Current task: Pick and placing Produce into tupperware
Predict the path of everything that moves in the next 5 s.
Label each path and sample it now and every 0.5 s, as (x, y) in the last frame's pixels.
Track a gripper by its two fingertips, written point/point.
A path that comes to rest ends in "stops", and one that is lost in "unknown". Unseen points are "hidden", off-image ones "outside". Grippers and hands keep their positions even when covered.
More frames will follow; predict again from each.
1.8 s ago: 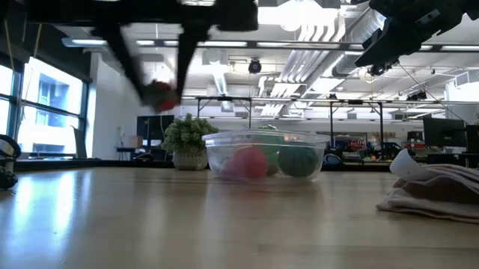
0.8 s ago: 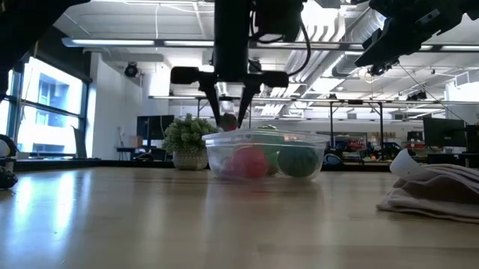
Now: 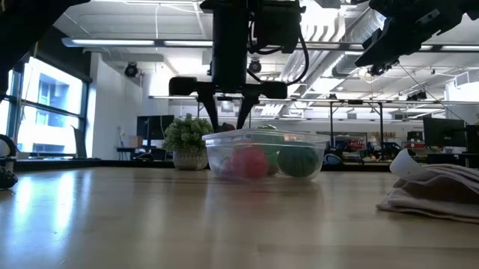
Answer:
red toy strawberry: (227, 132) (228, 133) (228, 133) (229, 138) (230, 144) (231, 148) stops
robot's left gripper: (218, 137)/(234, 138) (220, 137)/(236, 138) (220, 138)/(236, 138) (220, 138)/(236, 138) (219, 138)/(237, 138) (214, 133)/(243, 133) (170, 74)/(196, 76) (119, 50)/(130, 48) (37, 93)/(42, 94) (16, 122)/(17, 122) (12, 123)/(14, 123)

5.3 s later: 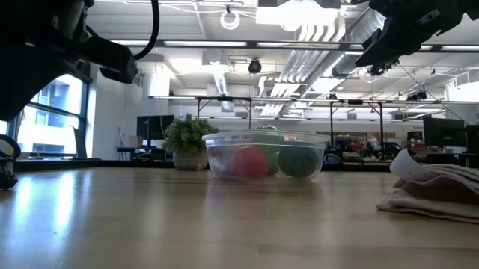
robot's left gripper: outside/(1, 121) (1, 130)/(3, 131) outside outside outside/(22, 155) outside/(20, 185) outside/(24, 189) outside/(18, 189) outside/(12, 189) outside/(13, 189) outside/(16, 189)

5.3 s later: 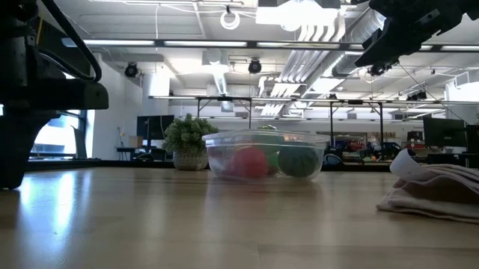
red toy strawberry: (231, 148) (231, 148) (231, 148) (231, 148) (227, 150) (223, 153) stops
dark toy blackberry: hidden (88, 114) (220, 74) (239, 130) (237, 135) (235, 139) (234, 143) stops
robot's left gripper: outside/(18, 187) (82, 127)/(102, 124) (215, 84)/(228, 78) (235, 135)/(247, 131) (225, 145)/(237, 142) (224, 144)/(238, 141) (224, 136)/(248, 131) (185, 88)/(216, 87) (93, 46)/(132, 50) outside outside

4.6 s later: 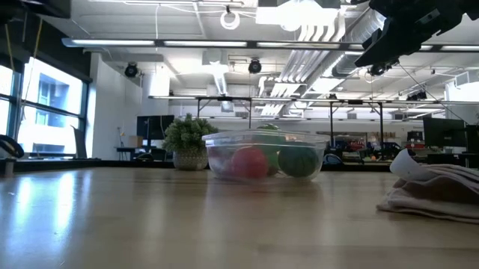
red toy cherry with stem: hidden hidden hidden hidden hidden hidden hidden (5, 159) (39, 171) (57, 181) (52, 182)
robot's left gripper: outside outside outside outside outside outside outside outside/(1, 138) (80, 102)/(106, 100) (63, 125)/(98, 122) (19, 156)/(75, 156)

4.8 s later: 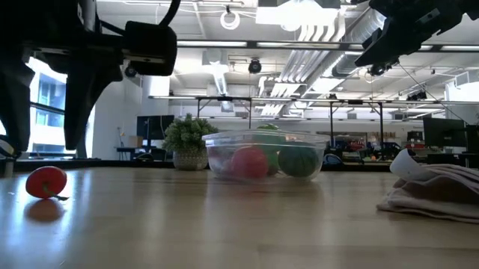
red toy cherry with stem: (46, 182) (60, 182) (54, 182) (53, 182) (60, 182) (51, 182) (40, 182) (37, 182) (38, 182) (89, 146) (171, 87)
robot's left gripper: (31, 152)/(72, 151) (16, 164)/(95, 160) (25, 196)/(106, 186) (16, 200)/(99, 191) outside/(83, 198) (1, 201)/(80, 197) (26, 199)/(63, 198) (26, 199)/(64, 197) (31, 199)/(66, 197) (57, 179)/(86, 177) (159, 81)/(177, 79)

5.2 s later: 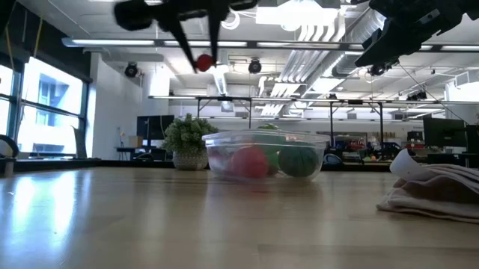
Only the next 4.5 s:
red toy cherry with stem: (204, 63) (231, 123) (232, 137) (229, 140) (227, 143) stops
robot's left gripper: (197, 74)/(211, 71) (226, 127)/(238, 125) (226, 144)/(238, 143) (222, 144)/(241, 143) (221, 116)/(241, 114) (203, 75)/(213, 73) (195, 73)/(198, 72) (182, 32)/(182, 31) outside outside

